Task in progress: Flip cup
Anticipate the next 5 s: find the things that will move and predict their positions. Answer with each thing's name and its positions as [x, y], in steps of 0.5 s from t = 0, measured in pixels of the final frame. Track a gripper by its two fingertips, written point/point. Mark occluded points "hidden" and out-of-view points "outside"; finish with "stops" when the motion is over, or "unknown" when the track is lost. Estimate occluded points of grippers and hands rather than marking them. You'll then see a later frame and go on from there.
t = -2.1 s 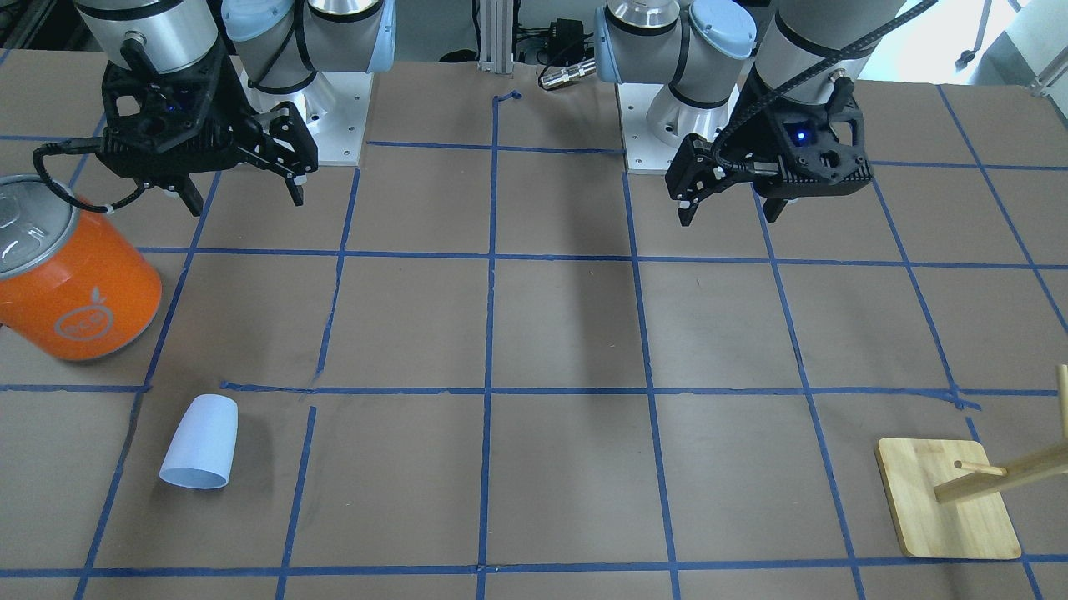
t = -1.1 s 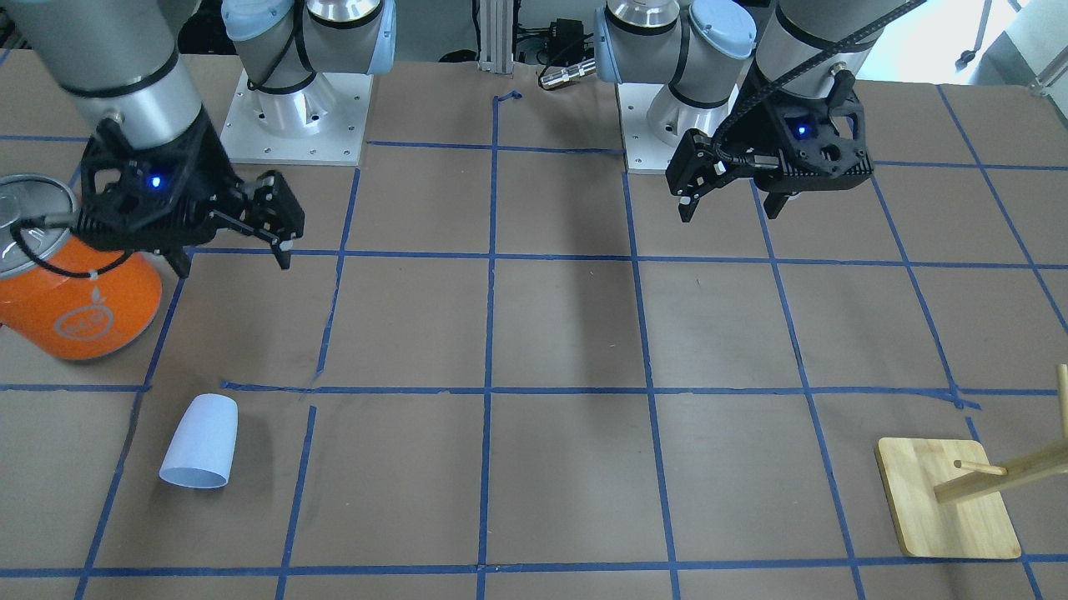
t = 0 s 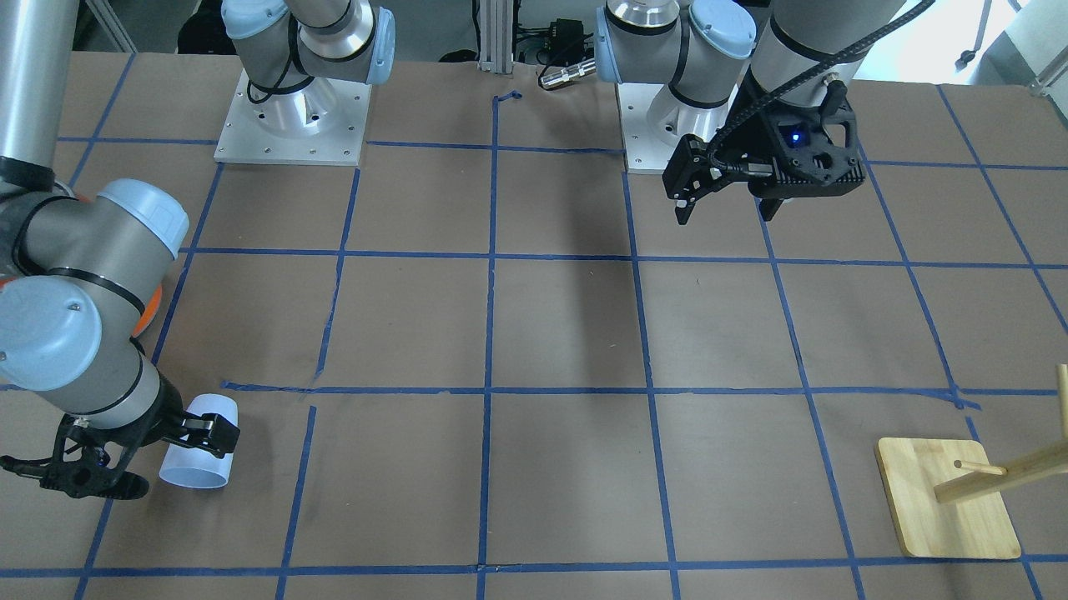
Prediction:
light blue cup: [200, 442] [200, 442] [202, 441] [204, 440] [218, 439] [304, 434] [406, 410] [486, 383] [512, 382] [526, 383] [527, 385]
robot's left gripper: [759, 216]/[683, 220] [759, 216]/[683, 220] [758, 217]/[682, 221] [759, 216]/[682, 220] [759, 216]/[683, 219] [764, 215]/[687, 220] [793, 218]/[715, 225] [833, 220]/[755, 229] stops
robot's right gripper: [221, 450]/[149, 440] [238, 453]/[170, 446] [236, 460]/[167, 457] [236, 462]/[180, 461] [227, 458]/[207, 458] [280, 443]/[259, 446] [443, 404]/[426, 415] [523, 375]/[513, 390] [550, 373]/[547, 389] [545, 376]/[544, 392] [545, 380]/[544, 396]

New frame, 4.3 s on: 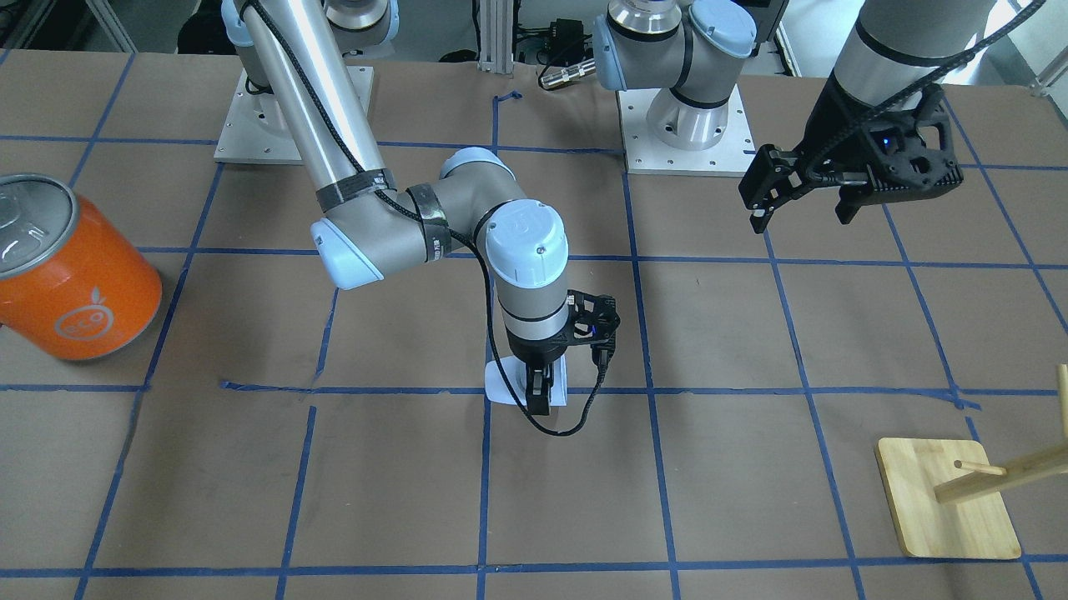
robot's left gripper: [837, 219]/[758, 228] [834, 220]/[756, 229] [834, 219]/[757, 228] [834, 218]/[757, 227] [830, 216]/[754, 226] [821, 229]/[747, 238] [801, 256]/[729, 263] [713, 325]/[650, 324] [629, 358]/[571, 355] [588, 370]/[533, 367] [582, 380]/[530, 379]
robot's right gripper: [547, 375]/[546, 391] [545, 379]/[544, 395] [545, 380]/[544, 397] [546, 365]/[543, 407] [543, 361]/[537, 411] [502, 347]/[482, 400] [404, 285]/[356, 345] [348, 226]/[273, 265] [308, 175]/[217, 187] [275, 179]/[177, 181] [261, 184]/[163, 183]

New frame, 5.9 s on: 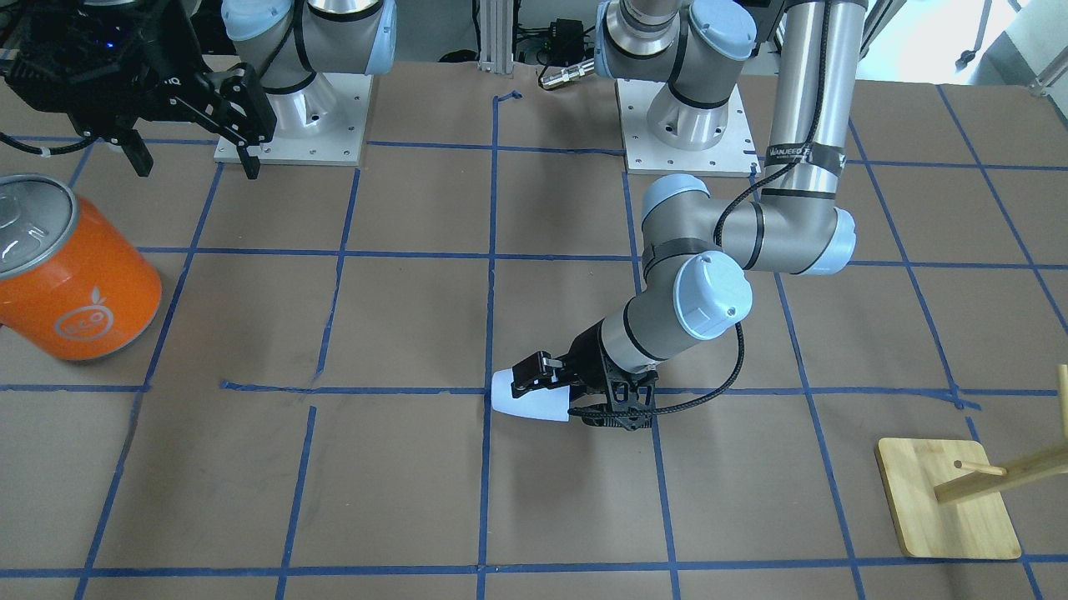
light blue cup: [531, 392] [542, 400] [553, 407] [582, 422] [668, 457] [753, 494] [765, 504] [765, 502] [762, 495] [761, 489] [759, 483]
robot's left gripper: [565, 394]/[514, 391] [541, 397]/[523, 396] [532, 410]/[528, 410] [561, 422]/[557, 422] [641, 458]/[636, 457] [727, 495]/[722, 495] [750, 508]/[746, 508] [744, 503]/[739, 503] [765, 487]/[732, 485] [811, 416]/[735, 414] [836, 281]/[753, 283]

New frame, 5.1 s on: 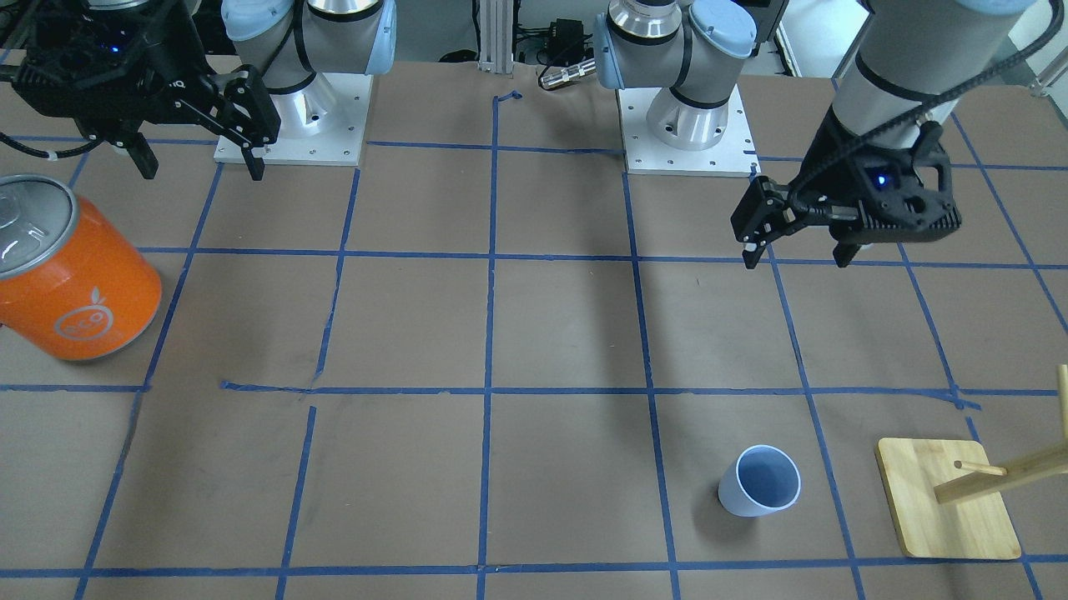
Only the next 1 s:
robot's left gripper: [833, 265]/[750, 267] [789, 217]/[709, 216] [783, 203]/[701, 203]

